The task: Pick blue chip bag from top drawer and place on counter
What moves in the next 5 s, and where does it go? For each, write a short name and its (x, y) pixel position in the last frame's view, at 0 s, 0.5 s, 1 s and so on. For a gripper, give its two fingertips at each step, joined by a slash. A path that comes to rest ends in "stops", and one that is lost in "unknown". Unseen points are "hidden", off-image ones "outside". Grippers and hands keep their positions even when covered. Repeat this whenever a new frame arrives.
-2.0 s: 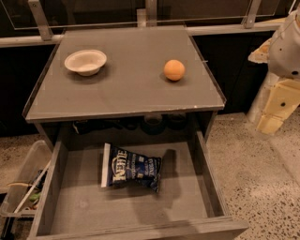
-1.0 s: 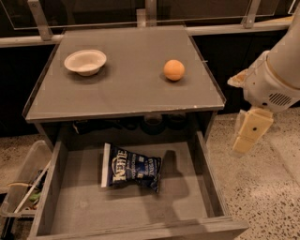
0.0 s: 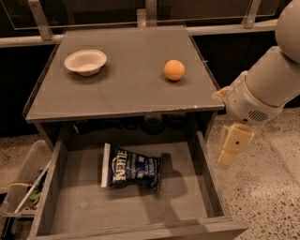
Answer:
robot gripper: (212, 97)/(221, 166) (189, 110)/(192, 175) (181, 117)/(180, 179) (177, 121)/(174, 182) (172, 126)/(169, 187) (160, 134)/(155, 195) (151, 143)/(145, 203) (148, 147)/(141, 201) (145, 152)/(138, 196) (143, 157)/(137, 186) (142, 158)/(137, 182)

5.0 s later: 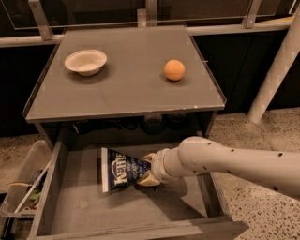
blue chip bag: (127, 171) (125, 169) (124, 161) (126, 149) (136, 131) (144, 117) (143, 114) (144, 92) (147, 66) (142, 53) (130, 48)
robot gripper: (142, 158)/(137, 182) (141, 156)/(135, 179) (140, 148)/(136, 170) (142, 134)/(140, 158) (154, 115)/(151, 142) (163, 101)/(159, 129) (162, 99)/(158, 127) (163, 76)/(158, 103) (166, 54)/(161, 82) (161, 45)/(154, 70) (148, 41)/(141, 65)

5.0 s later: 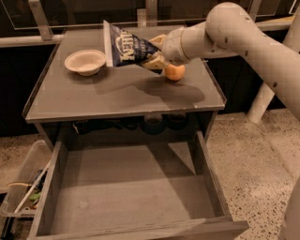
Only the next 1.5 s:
blue chip bag: (130, 48) (127, 50) (127, 50) (128, 63)
robot gripper: (148, 41)/(141, 65) (145, 43)/(138, 66) (145, 43)/(138, 66) (141, 48)/(137, 72)

